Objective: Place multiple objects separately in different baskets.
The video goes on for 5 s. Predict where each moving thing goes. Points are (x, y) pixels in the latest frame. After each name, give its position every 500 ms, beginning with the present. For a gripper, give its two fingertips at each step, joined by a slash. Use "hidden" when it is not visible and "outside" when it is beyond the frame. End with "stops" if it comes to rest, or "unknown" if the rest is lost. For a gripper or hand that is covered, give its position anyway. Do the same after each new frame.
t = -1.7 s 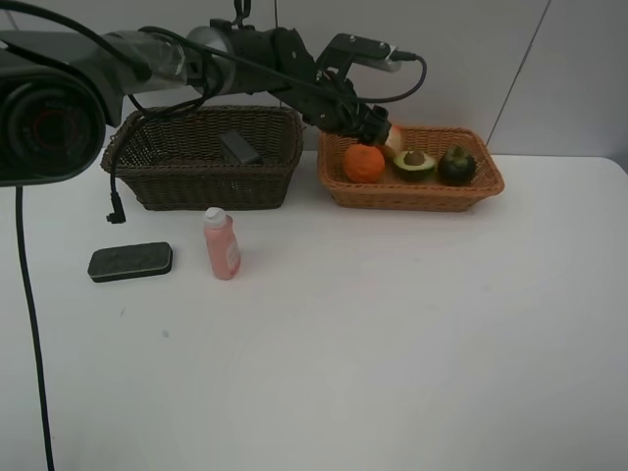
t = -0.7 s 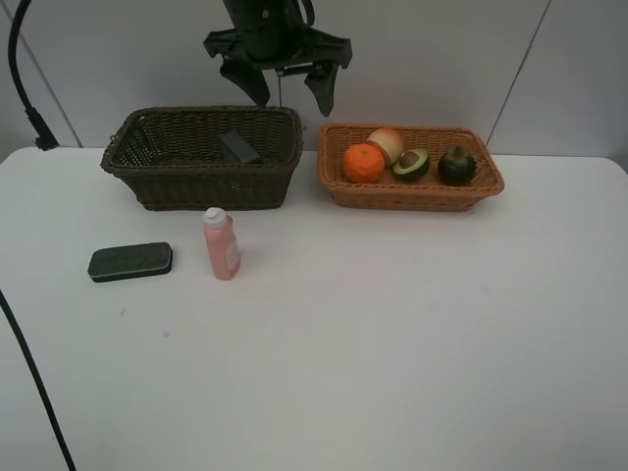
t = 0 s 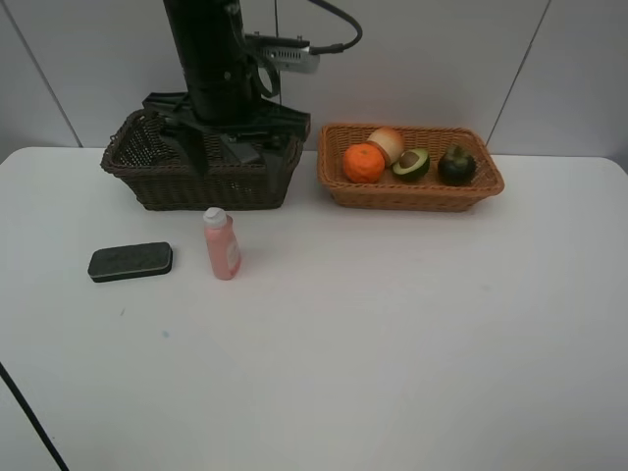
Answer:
pink bottle with white cap: (222, 244) (222, 244) (222, 244) (222, 244) (222, 244) (222, 244) (211, 199) (185, 108) (175, 95) (180, 127) (184, 139)
robot gripper: (201, 177)/(274, 188) (180, 212)/(250, 223) (179, 239)/(246, 250) (190, 248)/(252, 258) (198, 250)/(239, 257) (205, 252)/(232, 256) (194, 202)/(223, 207) (167, 110)/(199, 114) (159, 100)/(186, 101) (165, 130)/(190, 132) (163, 134)/(194, 136)

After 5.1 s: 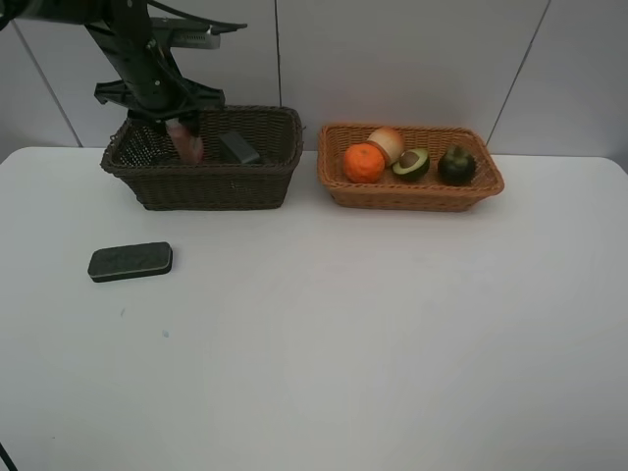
pink bottle with white cap: (185, 142) (174, 157) stops
robot gripper: (161, 134)/(195, 135) (149, 138)/(206, 139) (99, 77)/(165, 94) (101, 134)/(146, 157) (104, 192)/(127, 221) (106, 250)/(108, 284) (111, 249)/(113, 285) (116, 251)/(118, 289) (116, 254)/(118, 291) (117, 259)/(119, 296) (115, 263)/(117, 290)

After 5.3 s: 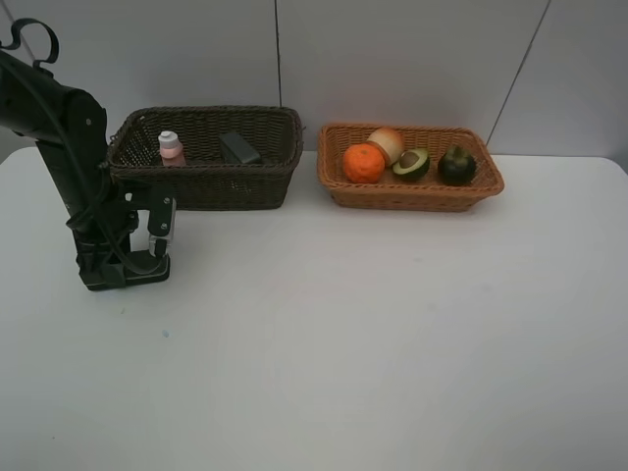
black board eraser: (127, 270) (119, 246) (126, 146) (184, 83) (225, 99) (225, 121) (211, 141) stops
robot gripper: (114, 261)/(116, 287) (104, 237)/(108, 264) (108, 142)/(118, 168) (166, 83)/(178, 105) (216, 97)/(228, 115) (222, 118)/(234, 135) (215, 118)/(240, 139) (197, 64)/(223, 86) (182, 15)/(206, 37) outside outside

